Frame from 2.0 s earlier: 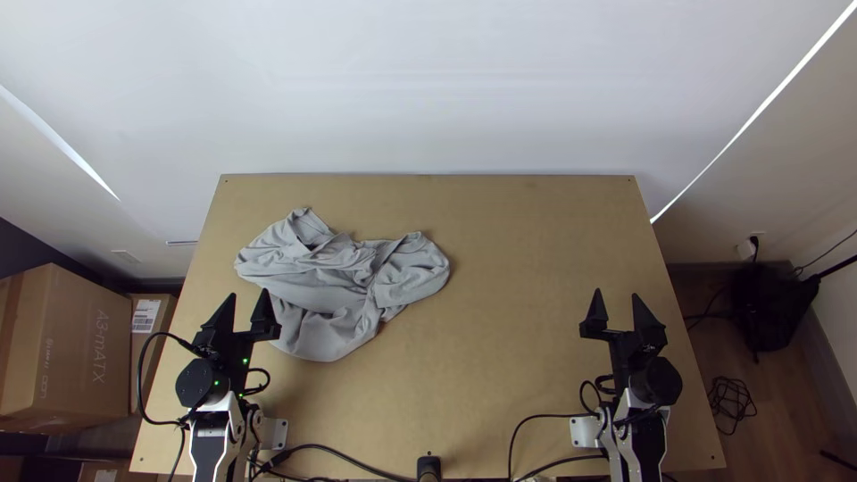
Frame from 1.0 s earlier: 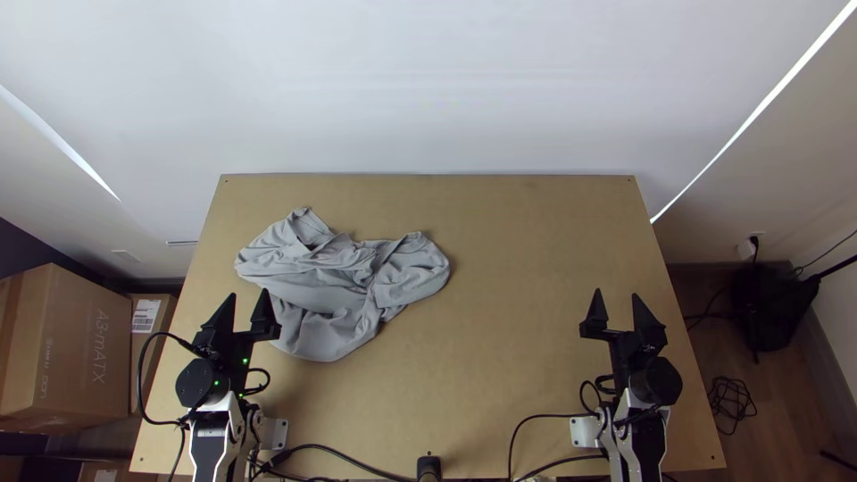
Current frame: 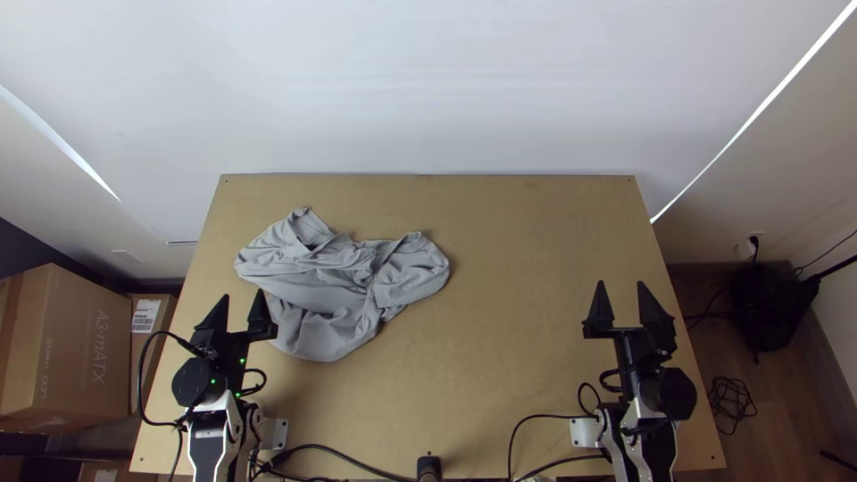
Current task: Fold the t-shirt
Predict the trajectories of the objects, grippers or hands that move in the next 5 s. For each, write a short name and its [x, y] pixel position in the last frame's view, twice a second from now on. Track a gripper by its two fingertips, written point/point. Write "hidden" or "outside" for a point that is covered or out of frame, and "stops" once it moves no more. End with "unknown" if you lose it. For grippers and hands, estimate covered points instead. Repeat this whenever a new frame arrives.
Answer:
gray t-shirt: [336, 283] [336, 283] [336, 283] [336, 283] [336, 283] [336, 283] [336, 283] [337, 283] [348, 278] [369, 273] [390, 270]
robot's left gripper: [231, 295]/[268, 290] [195, 241]/[240, 237] [140, 199]/[192, 190] [146, 238]/[197, 225] [151, 248]/[201, 234] [150, 251]/[200, 237] [150, 251]/[200, 237] [166, 260]/[215, 248] [204, 244]/[246, 234] [248, 226]/[284, 218] [286, 217]/[318, 209]
robot's right gripper: [597, 280]/[639, 281] [598, 204]/[647, 197] [499, 110]/[550, 90] [391, 161]/[430, 141] [375, 228]/[408, 215] [357, 248]/[388, 238] [345, 265]/[375, 254] [352, 247]/[383, 238] [422, 199]/[455, 198] [489, 194]/[521, 200] [536, 215]/[568, 226]

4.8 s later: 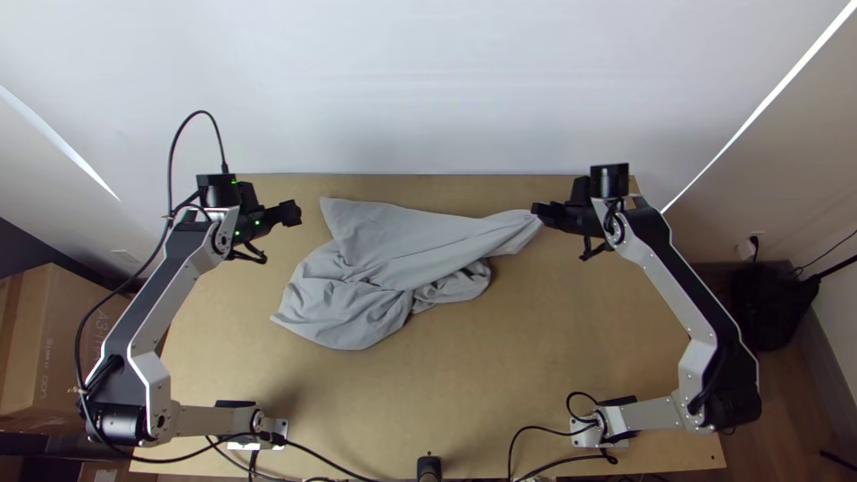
gray t-shirt: [388, 270] [394, 270] [399, 270] [404, 269] [410, 249] [415, 230] [421, 207] [428, 169] [419, 302] [417, 357] [420, 361]
robot's left gripper: [271, 220]/[305, 212] [306, 207]/[336, 199] [329, 206]/[356, 199] [336, 203]/[363, 197] [345, 199]/[371, 194] [267, 155]/[298, 144] [207, 104]/[207, 104] outside outside [224, 268]/[229, 268] [263, 242]/[291, 240]
robot's right gripper: [522, 207]/[554, 216] [550, 226]/[581, 237] [545, 232]/[576, 242] [540, 235]/[571, 244] [541, 234]/[571, 244] [553, 214]/[584, 225] [603, 104]/[639, 114] [796, 75]/[822, 77] outside [555, 247]/[581, 247] [519, 234]/[546, 238]

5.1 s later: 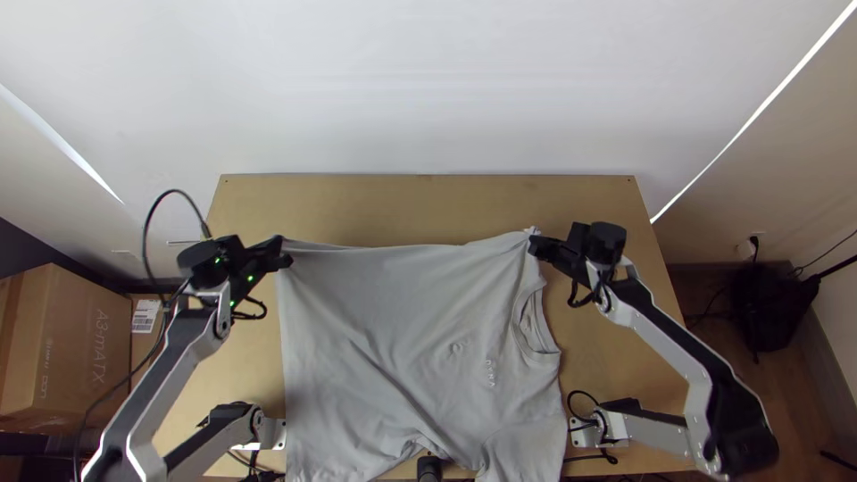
gray t-shirt: [420, 361] [425, 315] [423, 287] stops
robot's left gripper: [270, 242]/[297, 238] [298, 201]/[298, 201] [287, 188]/[314, 180] [264, 165]/[293, 153] [240, 184]/[274, 174] [247, 266]/[282, 265] [253, 281]/[288, 281] [252, 285]/[287, 285] [268, 330]/[300, 344] [269, 378]/[296, 396] [278, 385]/[304, 400]
robot's right gripper: [517, 231]/[544, 237] [507, 193]/[534, 201] [506, 164]/[533, 173] [538, 158]/[565, 174] [595, 203]/[626, 223] [570, 294]/[602, 312] [540, 326]/[570, 340] [530, 327]/[558, 338] stops

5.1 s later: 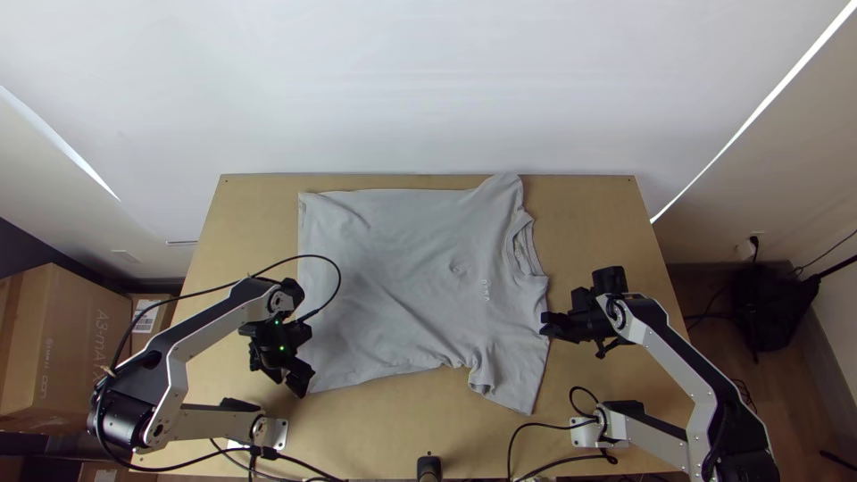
gray t-shirt: [424, 287] [424, 287] [427, 284] [428, 248] [426, 200] [428, 160] [442, 201] [433, 314] [427, 349] [426, 337] [424, 318]
robot's left gripper: [279, 384]/[306, 400] [294, 380]/[321, 395] [298, 356]/[325, 370] [277, 287]/[310, 293] [206, 164]/[252, 167] [90, 68]/[152, 64] outside [8, 179]/[63, 170] [227, 267]/[264, 260] [249, 253]/[282, 244] [257, 234]/[288, 226]
robot's right gripper: [526, 326]/[554, 335] [526, 325]/[554, 334] [534, 314]/[562, 322] [547, 251]/[576, 254] [578, 156]/[611, 162] [679, 17]/[725, 27] outside [828, 119]/[847, 114] [564, 247]/[593, 250] [535, 233]/[561, 240] [521, 204]/[547, 213]

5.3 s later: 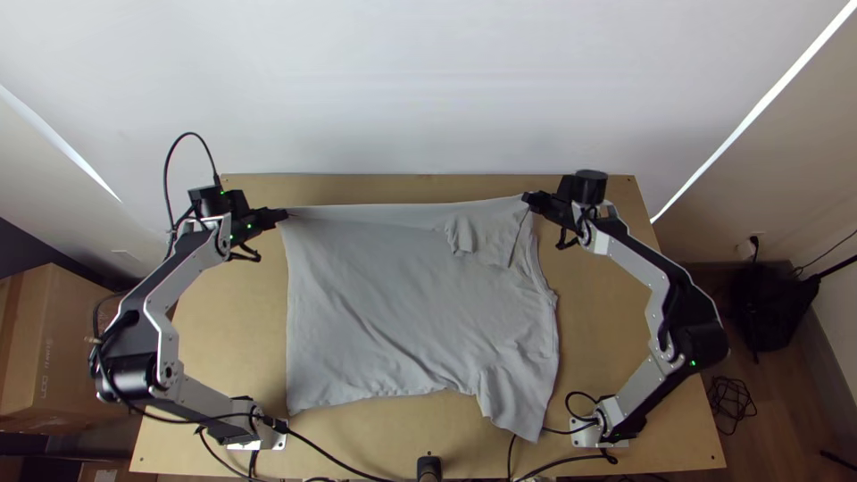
gray t-shirt: [423, 307] [425, 289] [426, 285] [427, 292] stops
robot's left gripper: [263, 218]/[292, 210] [272, 200]/[299, 192] [274, 204]/[302, 196] [275, 228]/[304, 220] [276, 245]/[305, 237] [271, 259]/[301, 251] [248, 260]/[281, 252] [246, 266]/[279, 258] [249, 279]/[283, 274] [260, 346]/[292, 360] [278, 366]/[305, 387]
robot's right gripper: [515, 188]/[541, 198] [512, 171]/[537, 183] [513, 177]/[539, 191] [519, 196]/[547, 210] [519, 221]/[547, 233] [528, 233]/[556, 247] [562, 265]/[593, 282] [546, 323]/[579, 337] [534, 328]/[565, 341] stops

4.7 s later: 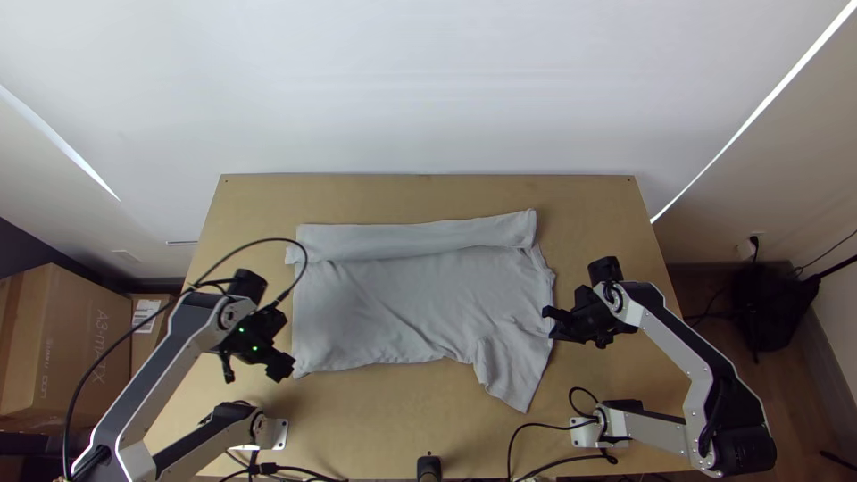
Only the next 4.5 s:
gray t-shirt: [427, 297] [427, 297] [428, 297] [431, 292] [429, 276] [426, 265] [422, 256] stops
robot's left gripper: [264, 359]/[294, 379] [281, 367]/[308, 388] [287, 360]/[312, 382] [271, 346]/[297, 366] [275, 292]/[303, 311] [281, 254]/[309, 269] [289, 228]/[315, 239] [296, 232]/[320, 237] [279, 253]/[302, 253] [284, 261]/[304, 257]
robot's right gripper: [533, 329]/[564, 341] [532, 330]/[563, 341] [552, 333]/[552, 333] [565, 323]/[565, 323] [547, 278]/[573, 291] [535, 236]/[561, 248] [537, 216]/[537, 216] [524, 211]/[550, 226] [539, 199]/[559, 221] [545, 192]/[558, 219]

